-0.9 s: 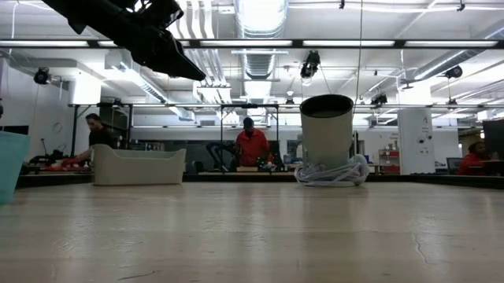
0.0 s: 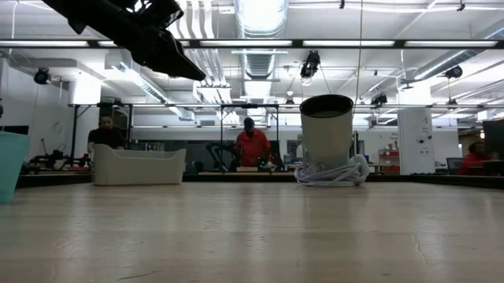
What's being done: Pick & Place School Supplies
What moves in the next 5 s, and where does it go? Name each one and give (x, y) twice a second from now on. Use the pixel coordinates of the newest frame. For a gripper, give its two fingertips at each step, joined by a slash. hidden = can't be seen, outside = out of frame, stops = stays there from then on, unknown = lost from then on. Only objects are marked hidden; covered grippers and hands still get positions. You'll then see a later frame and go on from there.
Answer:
robot's right gripper: outside outside outside outside (296, 3)/(294, 7) (325, 26)/(322, 28) (359, 39)/(355, 43) (373, 55)/(370, 59) (395, 62)/(391, 68) (392, 69)/(389, 74) (390, 68)/(387, 73)

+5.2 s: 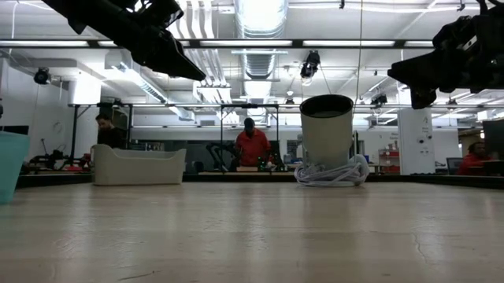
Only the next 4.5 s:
robot's left gripper: (203, 75)/(202, 76) (203, 73)/(202, 74) (162, 46)/(154, 38) (127, 53)/(116, 41) (125, 86)/(110, 73) (128, 92)/(115, 78) stops

